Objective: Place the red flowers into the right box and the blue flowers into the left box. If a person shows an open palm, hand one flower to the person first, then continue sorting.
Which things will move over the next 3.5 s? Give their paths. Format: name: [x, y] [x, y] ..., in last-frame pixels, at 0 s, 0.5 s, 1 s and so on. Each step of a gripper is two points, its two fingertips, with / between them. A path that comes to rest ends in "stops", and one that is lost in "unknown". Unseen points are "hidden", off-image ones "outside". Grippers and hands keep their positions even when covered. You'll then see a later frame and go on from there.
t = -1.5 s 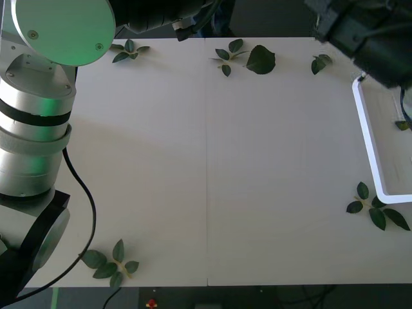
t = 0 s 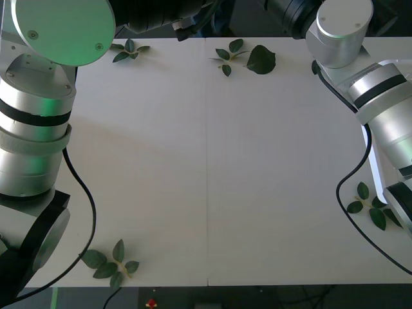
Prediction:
left gripper: outside outside outside outside [186, 89]/[176, 88] [142, 116]/[131, 111] [112, 120]/[103, 97] [81, 124]/[76, 82]
right gripper: outside outside outside outside [377, 71]/[373, 118] [377, 100]/[383, 159] stops

